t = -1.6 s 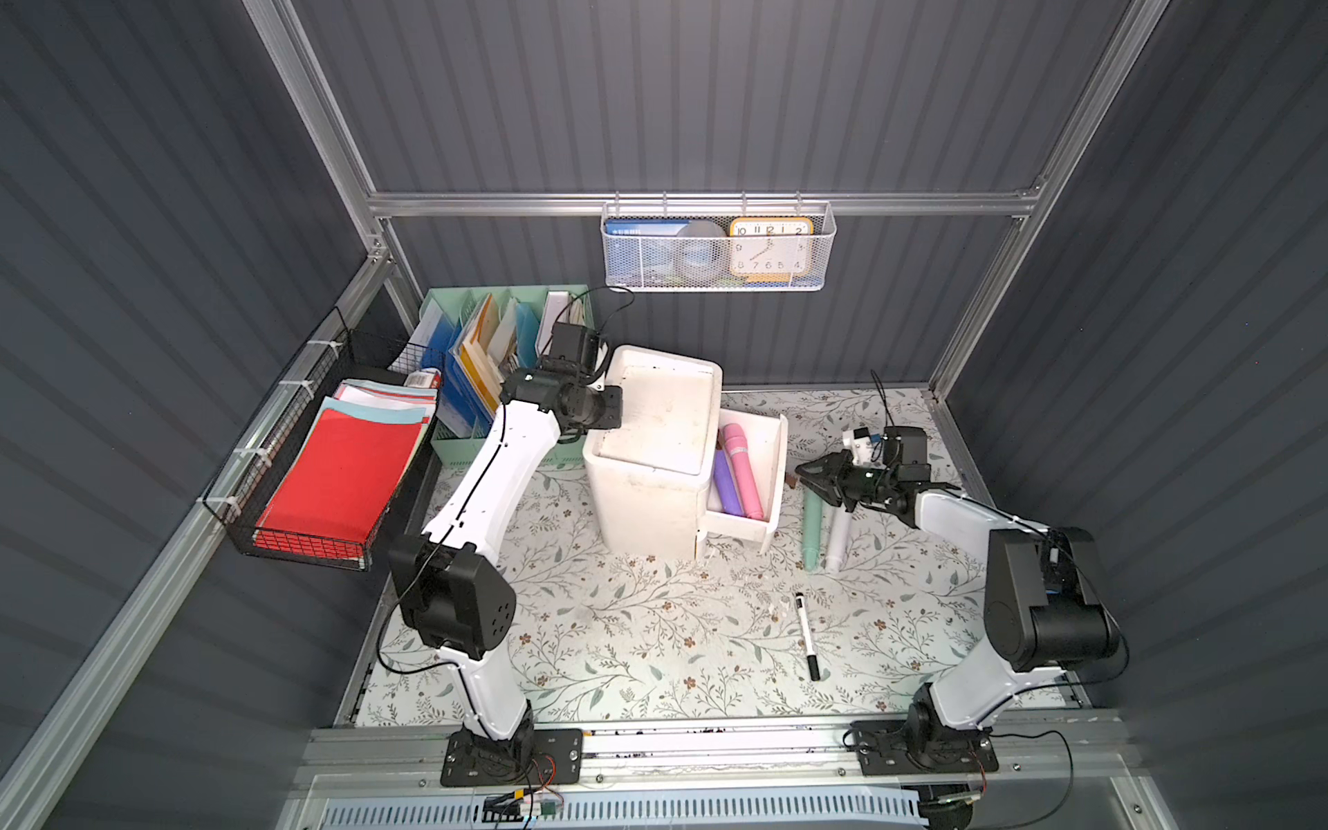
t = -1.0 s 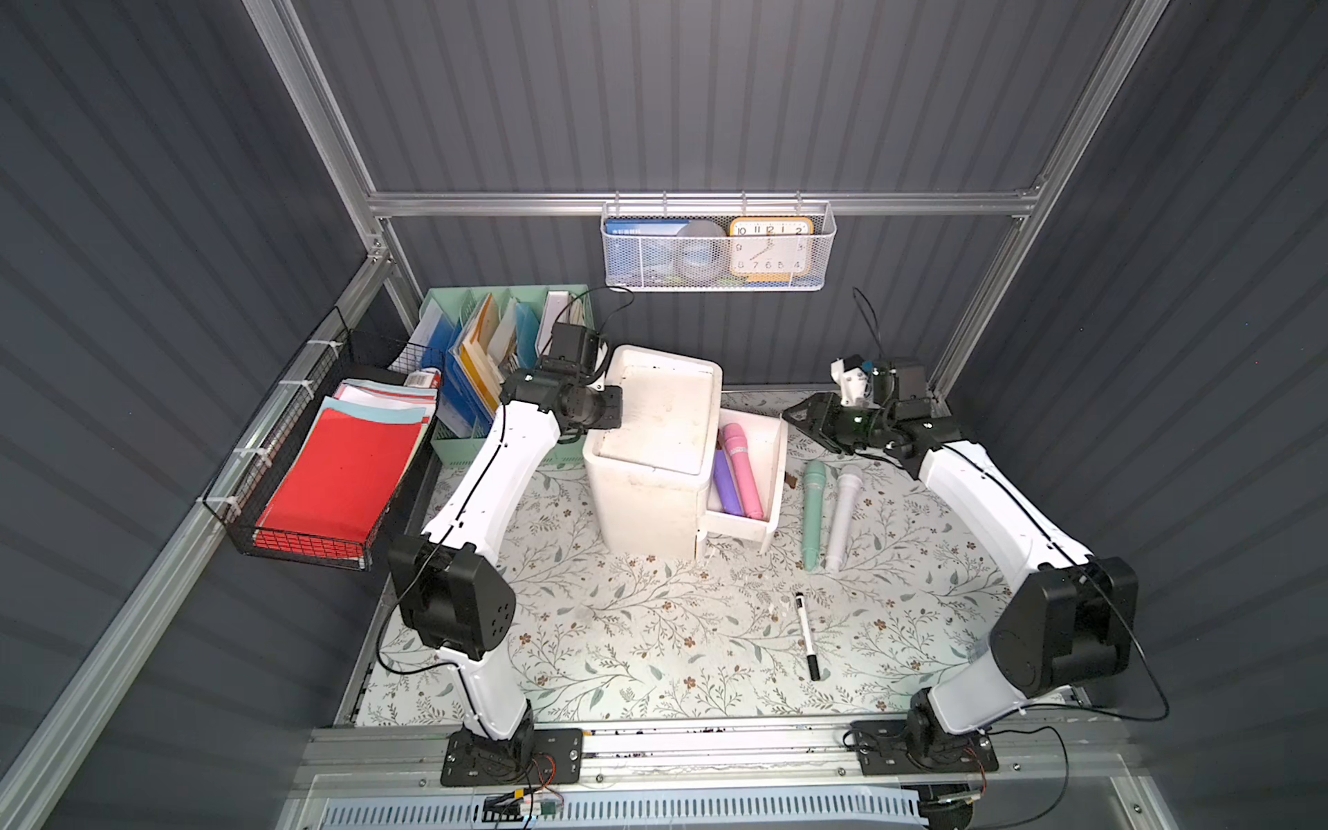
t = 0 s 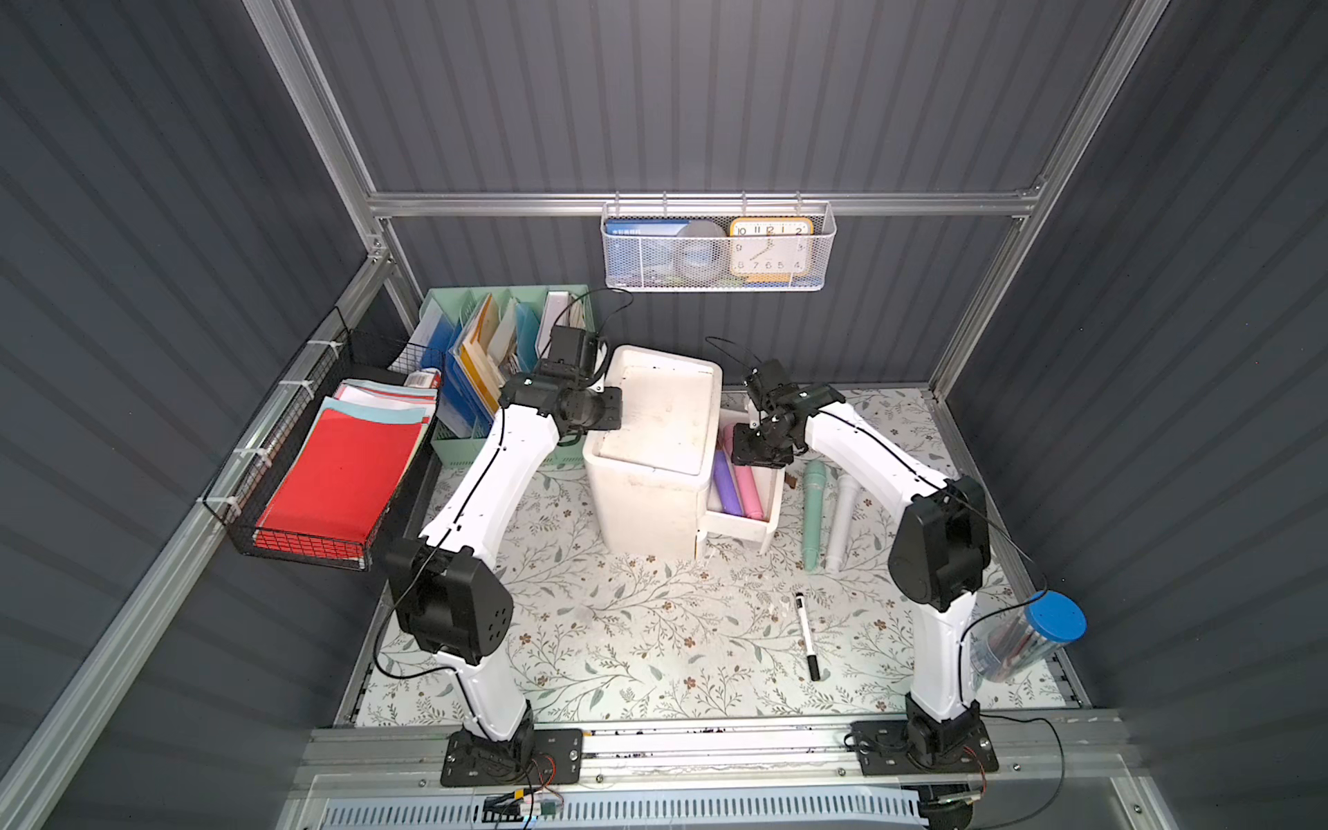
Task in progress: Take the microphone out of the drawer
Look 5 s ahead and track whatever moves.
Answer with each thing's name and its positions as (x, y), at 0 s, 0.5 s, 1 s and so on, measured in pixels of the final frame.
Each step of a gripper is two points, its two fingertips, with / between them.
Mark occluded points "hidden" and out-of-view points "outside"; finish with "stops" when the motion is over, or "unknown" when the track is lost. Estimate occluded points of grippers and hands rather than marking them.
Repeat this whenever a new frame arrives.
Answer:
pink microphone: (743, 469) (742, 468) (741, 467) (746, 454) (772, 436) (827, 448) (879, 498) (873, 526) (868, 535) stops
right gripper: (735, 463)/(751, 461) (734, 465)/(749, 462) (733, 466)/(747, 464) (738, 452)/(753, 450) (764, 433)/(780, 434) (818, 444)/(835, 447) (869, 489)/(886, 493) (868, 514)/(883, 518) (863, 523)/(879, 527) (860, 525)/(879, 531) (858, 484)/(871, 486)

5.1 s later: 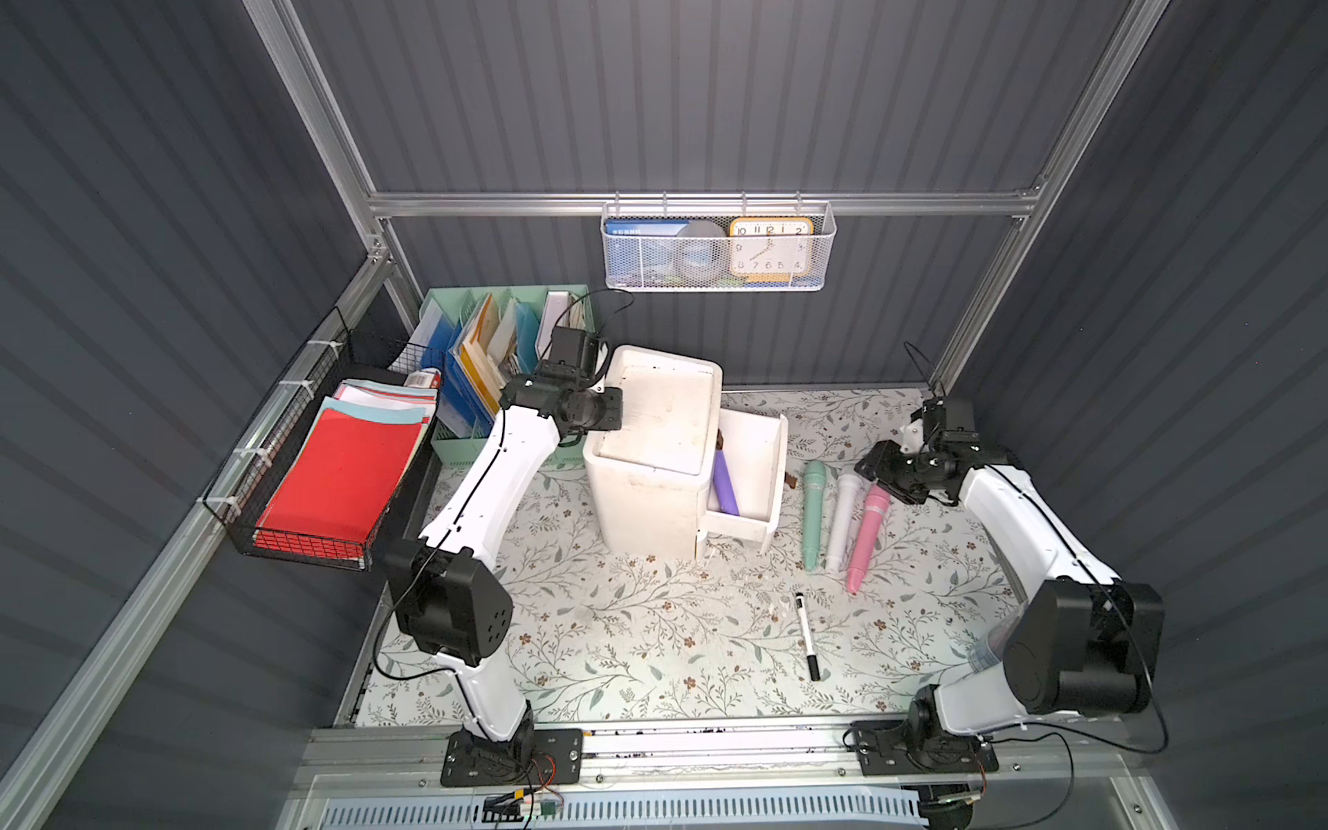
purple microphone: (722, 473) (722, 473) (722, 473) (724, 474) (727, 475) (730, 472) (735, 465) (754, 453) (783, 438) (832, 435) (888, 479)
right gripper: (857, 469)/(867, 469) (781, 454)/(789, 450) (730, 459)/(740, 454) (716, 477)/(732, 474) (719, 487)/(736, 484) (724, 486)/(739, 483) (729, 481)/(745, 479) (747, 469)/(763, 469) (774, 453)/(791, 454) (822, 454)/(838, 456) (874, 490)/(891, 496)

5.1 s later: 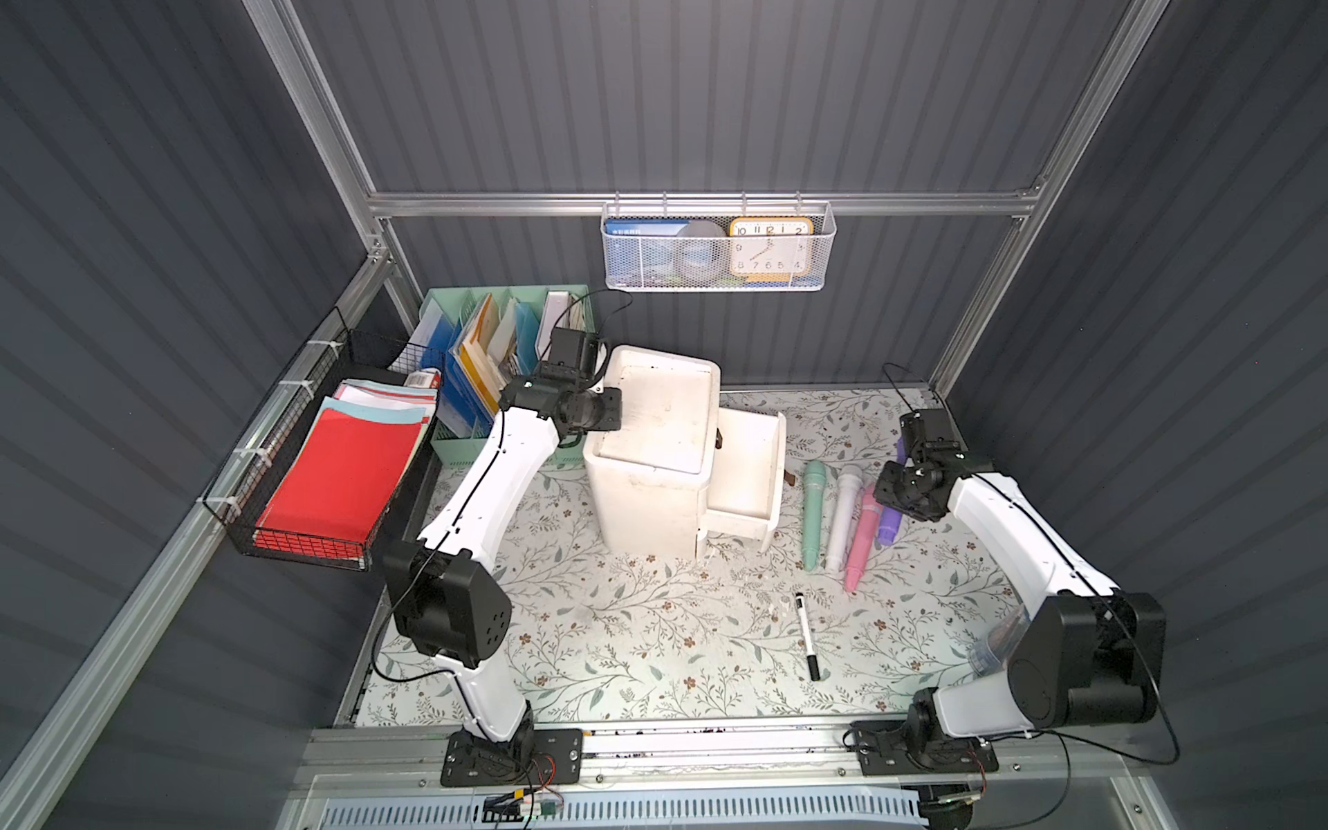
purple microphone: (899, 490) (901, 529) (895, 542) stops
white plastic drawer: (745, 477) (745, 477) (745, 477) (745, 475) (747, 473) (747, 473) (747, 473) (747, 473) (735, 471) (708, 468) (688, 465)
right gripper: (884, 498)/(901, 504) (888, 533)/(905, 539) (883, 544)/(899, 550) (880, 550)/(896, 556) (876, 552)/(896, 560) (876, 515)/(890, 523) (831, 480)/(837, 478) (794, 470)/(794, 464) (776, 464)/(776, 458) (747, 459)/(747, 453) (726, 459)/(726, 452)

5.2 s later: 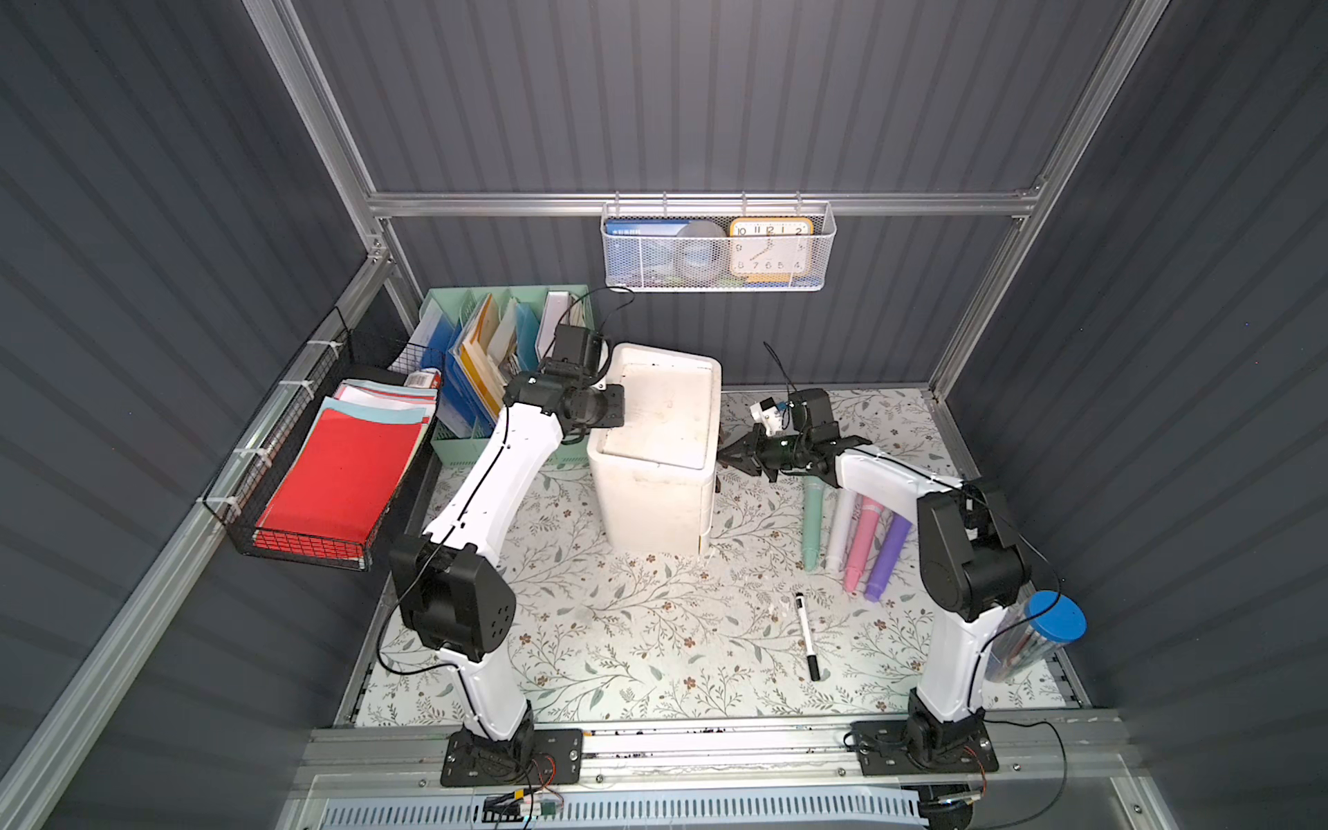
right gripper: (718, 459)/(718, 452) (730, 477)/(730, 471) (728, 491)/(724, 478) (720, 492)/(717, 476) (717, 488)/(715, 476) (716, 484)/(714, 477) (716, 488)/(714, 476) (715, 486)/(714, 478) (715, 483)/(715, 479) (721, 484)/(721, 479) (736, 486)/(736, 480)

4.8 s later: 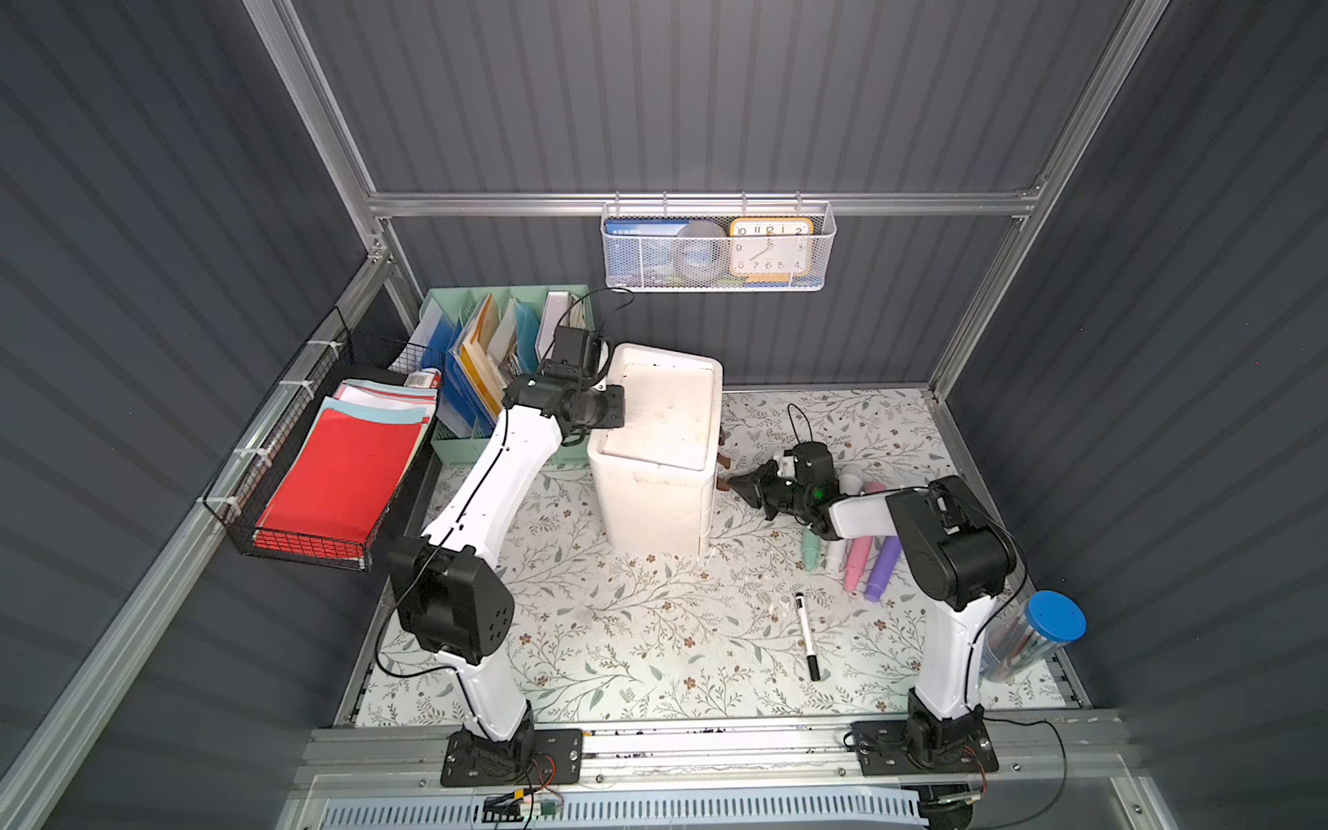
white plastic drawer: (681, 488) (697, 490) (721, 492) (737, 494) stops
right gripper: (728, 486)/(728, 479) (747, 488)/(747, 481) (772, 493)/(772, 486) (791, 497)/(791, 491) (796, 489)/(796, 483) (795, 474)/(795, 468) (747, 465)/(753, 459) (741, 477)/(755, 475) (735, 483)/(753, 481) stops

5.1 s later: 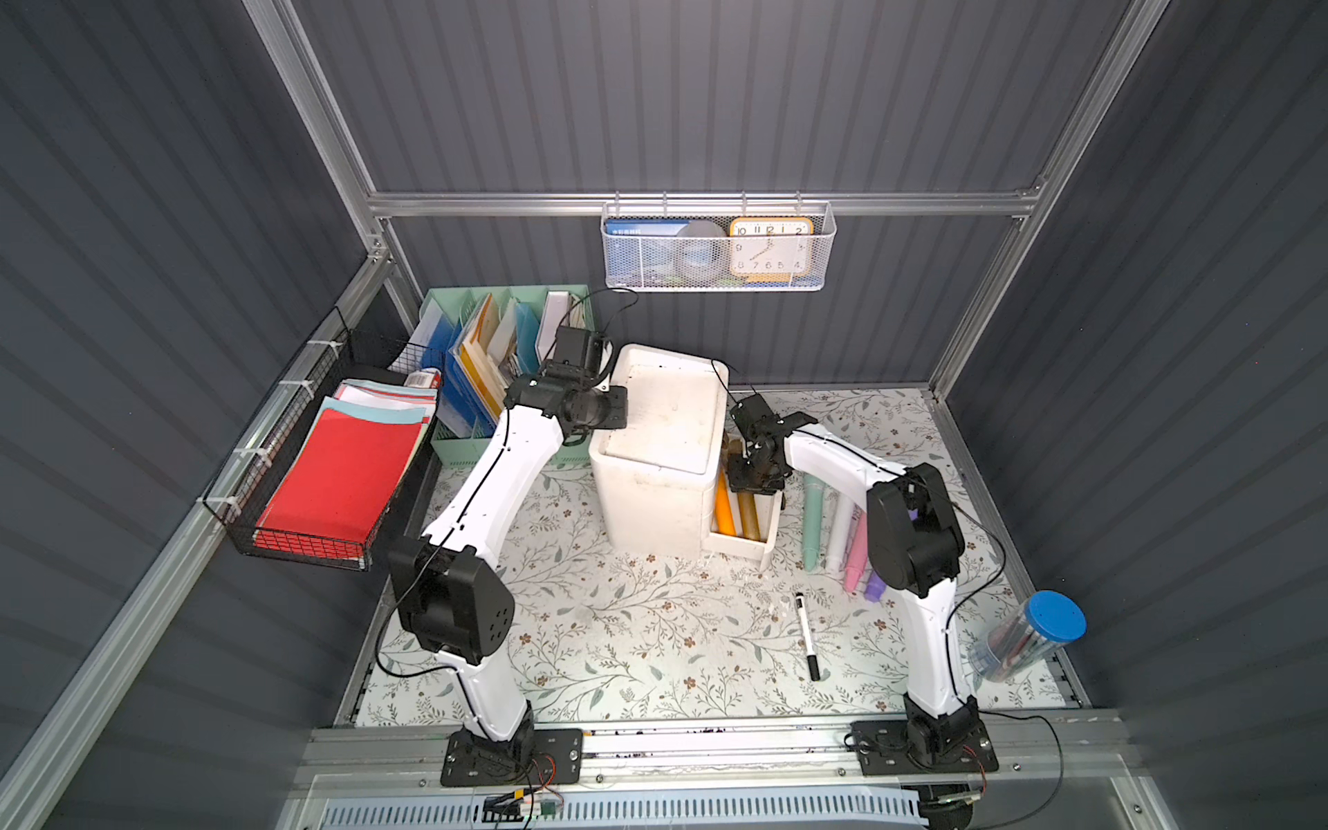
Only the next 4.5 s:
pink microphone: (865, 537) (865, 537) (865, 537) (865, 537) (865, 537) (859, 534) (847, 528) (836, 526) stops
purple microphone: (890, 548) (890, 548) (890, 548) (890, 548) (888, 546) (879, 540) (870, 536) stops
gold microphone: (743, 490) (761, 459) (844, 465) (919, 529) (913, 550) (901, 551) stops
white microphone: (842, 519) (842, 519) (842, 519) (842, 519) (842, 519) (838, 518) (827, 516) (816, 513) stops
right gripper: (735, 488)/(751, 486) (755, 454)/(770, 454) (836, 461)/(853, 465) (913, 515)/(927, 521) (910, 536)/(925, 542) (898, 536)/(913, 543) (887, 522)/(903, 529) (880, 499)/(894, 502) (814, 477)/(823, 474) (741, 479)/(751, 474)

